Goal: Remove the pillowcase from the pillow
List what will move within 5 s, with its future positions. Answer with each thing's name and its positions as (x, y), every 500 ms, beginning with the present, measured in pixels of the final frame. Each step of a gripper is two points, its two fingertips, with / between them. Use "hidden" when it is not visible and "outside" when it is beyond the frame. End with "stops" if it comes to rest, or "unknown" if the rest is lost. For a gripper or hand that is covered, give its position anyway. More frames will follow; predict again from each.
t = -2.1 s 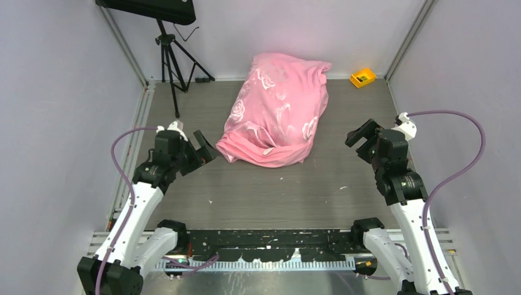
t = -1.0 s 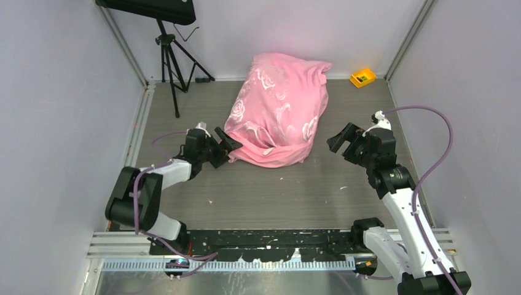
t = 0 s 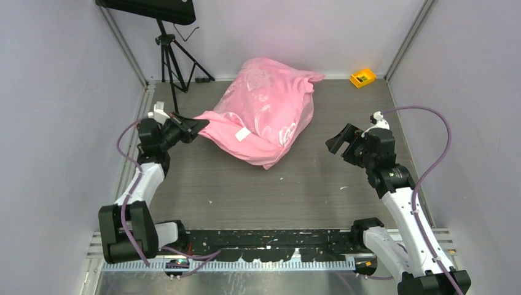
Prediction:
pink pillowcase: (264, 111) (252, 116) (249, 117) (250, 121) (288, 137) (287, 141) (281, 139) (285, 139) (285, 139) (288, 138) (296, 136)
robot's left gripper: (208, 122)/(208, 121) (193, 124)/(193, 124) (194, 128)/(194, 128) (196, 134)/(196, 133) (225, 139)/(225, 138) (232, 132)/(234, 126) (199, 146)/(207, 131) (214, 174)/(218, 158) (225, 192)/(226, 191) (231, 193)/(233, 184) (248, 144)/(250, 131)
robot's right gripper: (328, 142)/(346, 151) (322, 131)/(338, 141) (287, 108)/(299, 118) (292, 111)/(292, 111) (311, 110)/(312, 110) (313, 133)/(313, 133) (310, 129)/(310, 129) (315, 128)/(315, 128) stops

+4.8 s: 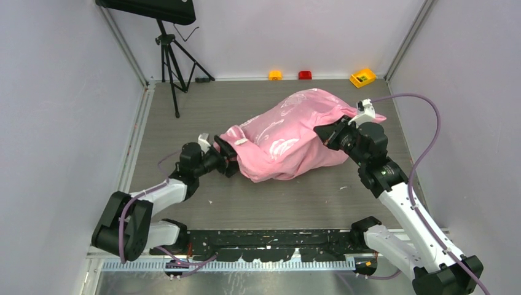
robot's left gripper: (245, 163)/(248, 149) (251, 131)/(255, 119) (274, 136)/(280, 129) (281, 122)/(288, 116) (264, 125)/(279, 118) (232, 134)/(249, 131) (235, 182)/(243, 175) (248, 176)/(252, 160) (253, 172)/(256, 156) (256, 159)/(256, 158) (257, 157)/(257, 157)
robot's right gripper: (316, 128)/(316, 128) (317, 131)/(317, 131) (313, 132)/(313, 132) (312, 130)/(312, 130) (315, 135)/(315, 135) (318, 135)/(319, 135) (317, 131)/(318, 131) (316, 131)/(316, 131) (315, 131)/(315, 131) (302, 127)/(314, 130) (279, 157)/(293, 155)

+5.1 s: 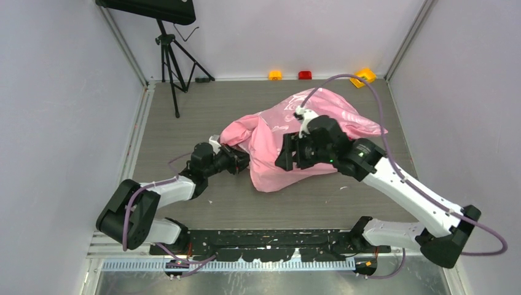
pink pillowcase: (298, 139) (300, 138) (301, 138) (310, 145) (307, 150) (307, 153) (307, 155) (317, 158) (316, 158) (310, 157) (304, 160)
white pillow with yellow edge: hidden hidden (293, 142) (278, 150) (280, 152) (285, 153) (287, 155) (282, 154) (273, 151) (264, 156) (259, 166)
robot's left gripper: (257, 157)/(257, 156) (257, 156)/(257, 156) (249, 154)/(249, 153) (221, 148)/(221, 148) (228, 146)/(228, 145) (234, 147)/(234, 147) (236, 148)/(236, 148) (233, 143)/(233, 143) (220, 141)/(220, 141) (208, 153)/(209, 152) (184, 157)/(205, 146)
robot's right gripper: (276, 163)/(291, 159) (274, 158)/(293, 147) (298, 146)/(298, 146) (342, 137)/(342, 137) (300, 131)/(320, 128) (246, 136)/(262, 122) (241, 139)/(256, 125) (274, 127)/(291, 119) (307, 116)/(327, 113) (314, 95)/(337, 95) (310, 115)/(333, 116)

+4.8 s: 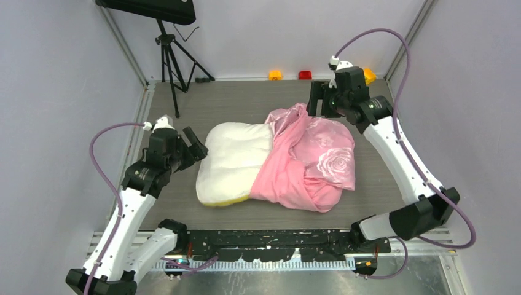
pink pillowcase: (305, 160) (302, 162) (302, 162) (302, 162) (290, 166) (283, 170) (285, 173) (295, 178) (301, 180) (305, 178) (312, 172)
white pillow with yellow edge: (260, 165) (258, 168) (258, 168) (258, 168) (241, 167) (230, 169) (226, 172) (232, 170) (237, 168) (241, 167) (244, 166)
robot's left gripper: (188, 158)/(206, 148) (198, 155)/(219, 146) (205, 171)/(225, 160) (204, 177)/(224, 165) (210, 167)/(210, 167) (180, 169)/(180, 169) (171, 174)/(172, 174) (189, 167)/(190, 167) (198, 164)/(198, 163) stops
robot's right gripper: (308, 109)/(331, 109) (309, 126)/(331, 129) (316, 145)/(337, 150) (337, 164)/(357, 172) (353, 162)/(353, 163) (383, 157)/(383, 157) (399, 157)/(399, 157) (328, 149)/(350, 152) (287, 178)/(306, 174) (299, 186)/(303, 184) (338, 157)/(339, 157)

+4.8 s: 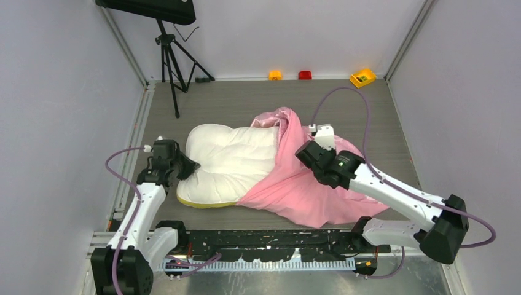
pink pillowcase: (309, 174) (316, 170) (326, 167) (336, 167) (335, 169) (328, 177) (326, 179) (326, 179) (321, 179) (305, 173) (302, 173)
white pillow with yellow edge: (243, 166) (246, 166) (248, 166) (249, 165) (244, 165) (239, 171) (239, 173) (239, 173) (236, 170) (227, 161) (224, 159)
robot's left gripper: (197, 165)/(197, 165) (195, 167)/(195, 167) (195, 166)/(195, 165) (191, 165)/(191, 165) (185, 163)/(185, 163) (178, 159)/(197, 145) (217, 164)/(241, 159) (243, 178)/(265, 186) (253, 191)/(259, 193) (239, 177)/(239, 177) (234, 175)/(235, 175)
robot's right gripper: (325, 165)/(325, 165) (360, 157)/(360, 157) (378, 158)/(378, 158) (392, 157)/(392, 157) (385, 153)/(386, 153) (329, 159)/(329, 159) (330, 158)/(330, 158) (333, 159)/(333, 159) (328, 160)/(343, 162) (324, 164)/(346, 166) (299, 177)/(322, 174)

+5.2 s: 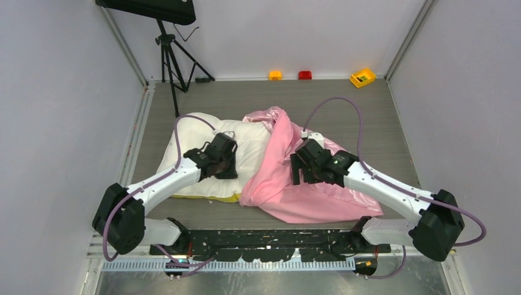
pink pillowcase: (302, 173) (300, 173) (294, 170) (278, 161) (276, 163) (276, 162) (276, 162) (276, 162) (305, 164) (327, 165) (335, 164)
white pillow with yellow edge: (224, 159) (221, 158) (215, 157) (198, 156) (196, 158) (196, 159) (196, 159) (196, 159) (205, 158) (211, 158) (198, 159)
robot's left gripper: (234, 175)/(235, 175) (231, 174)/(232, 174) (226, 172)/(227, 172) (203, 166)/(204, 166) (206, 170)/(207, 169) (209, 169)/(210, 169) (210, 169)/(210, 168) (209, 169)/(210, 169) (207, 164)/(207, 164) (197, 167)/(197, 167) (185, 166)/(186, 165)
robot's right gripper: (297, 179)/(319, 175) (295, 181)/(318, 177) (311, 167)/(311, 167) (349, 153)/(349, 153) (326, 151)/(350, 152) (289, 172)/(310, 167) (281, 157)/(302, 155) (291, 158)/(291, 158) (341, 148)/(341, 148) (381, 145)/(382, 145) (393, 134)/(393, 134)

